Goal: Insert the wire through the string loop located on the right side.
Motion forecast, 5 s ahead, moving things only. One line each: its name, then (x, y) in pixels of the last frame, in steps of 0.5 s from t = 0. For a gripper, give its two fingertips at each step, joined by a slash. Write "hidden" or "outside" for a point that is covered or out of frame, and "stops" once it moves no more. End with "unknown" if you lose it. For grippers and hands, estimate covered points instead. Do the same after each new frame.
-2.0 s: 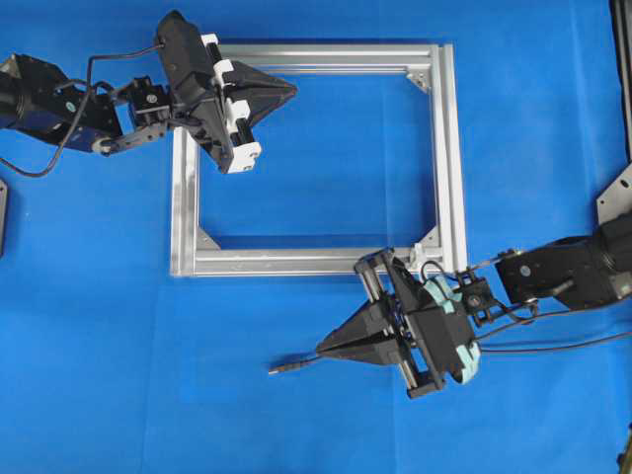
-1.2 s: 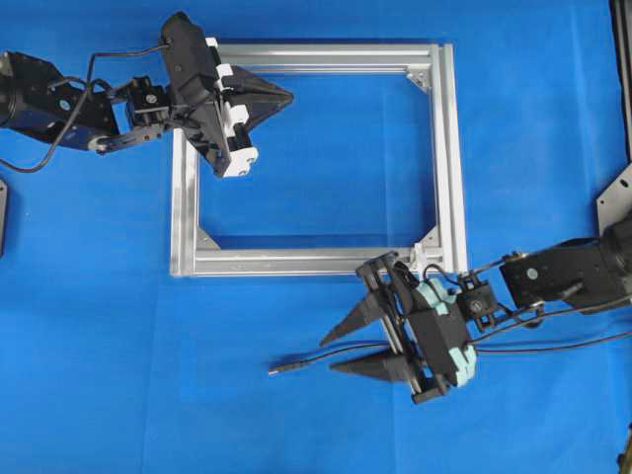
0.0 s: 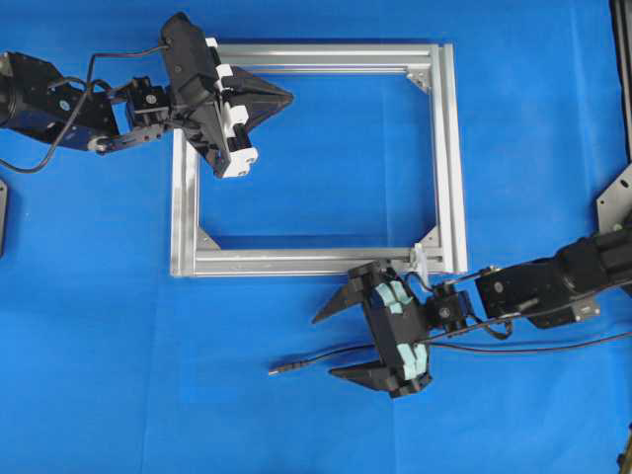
black wire with plug: (446, 348) (446, 348) (445, 340) (447, 338) (448, 338) (448, 338) (458, 333) (482, 323) (507, 312) (523, 299) (535, 285)
robot's right gripper: (330, 382)/(313, 319) (320, 363)/(314, 341) (316, 353)/(315, 352) (323, 352)/(323, 350) (325, 352)/(324, 350) (325, 352)/(324, 350) (325, 352)/(324, 350) (337, 350)/(337, 348) (426, 327)/(426, 325) (503, 301)/(502, 299) (506, 292)/(506, 290)

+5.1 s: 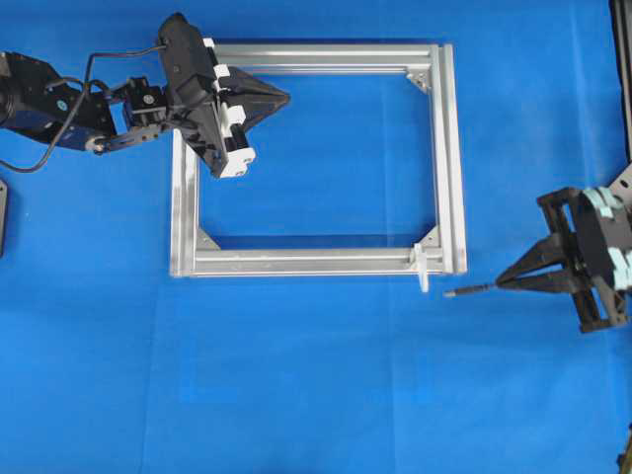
black wire with plug: (537, 282) (534, 258) (534, 258) (534, 258) (534, 258) (532, 259) (522, 264) (505, 271) stops
robot's left gripper: (286, 96)/(288, 100) (286, 97)/(288, 100) (286, 96)/(288, 100) (286, 96)/(288, 100) (286, 96)/(288, 100) (286, 96)/(288, 100) (286, 96)/(288, 100) (286, 96)/(288, 100) (292, 117)/(293, 121) (301, 225)/(301, 230) (299, 257)/(299, 261)
robot's right gripper: (504, 284)/(503, 283) (496, 259)/(496, 258) (496, 259)/(495, 258) (496, 259)/(495, 257) (496, 259)/(495, 257) (494, 259)/(494, 258) (470, 262)/(470, 261) (435, 268)/(435, 267) stops

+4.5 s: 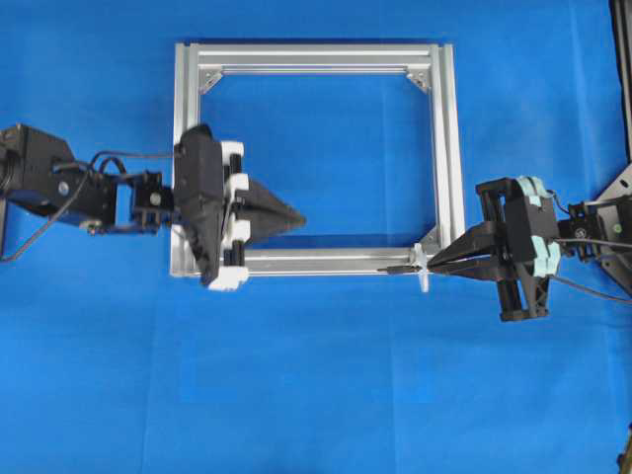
black wire with plug: (505, 271) (505, 271) (505, 271) (505, 271) (505, 271) (505, 271) (505, 271) (505, 271) (504, 271) (499, 271) (466, 272)
robot's left gripper: (301, 225)/(301, 229) (299, 257)/(299, 261) (367, 263)/(367, 268) (406, 268)/(406, 273) (417, 239)/(418, 305) (406, 248)/(408, 308) (406, 248)/(408, 308) (406, 261)/(407, 295) (407, 270)/(407, 280) (407, 271)/(407, 280) (352, 268)/(352, 278)
robot's right gripper: (434, 268)/(434, 267) (434, 268)/(434, 267) (434, 268)/(434, 267) (434, 268)/(434, 266) (434, 268)/(434, 266) (434, 268)/(433, 266) (433, 268)/(433, 266) (434, 268)/(433, 267) (434, 270)/(434, 268) (439, 296)/(432, 243) (440, 303)/(431, 236)

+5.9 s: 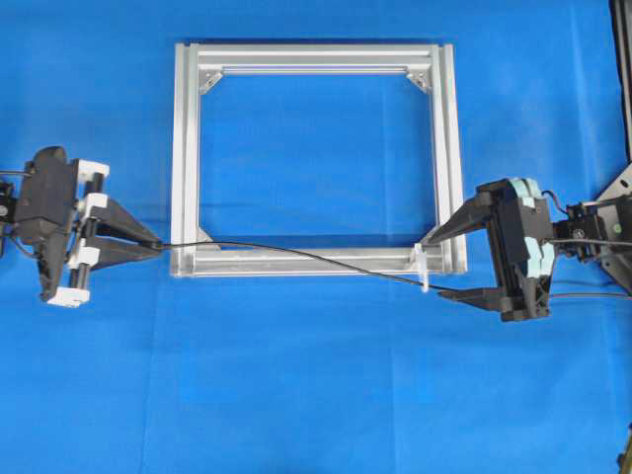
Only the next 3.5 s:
robot's left gripper: (156, 243)/(154, 253) (142, 235)/(141, 245) (144, 209)/(139, 267) (147, 196)/(139, 260) (134, 179)/(126, 245) stops
robot's right gripper: (441, 302)/(433, 236) (439, 298)/(433, 231) (437, 299)/(430, 232) (426, 293)/(420, 221) (427, 281)/(421, 206) stops

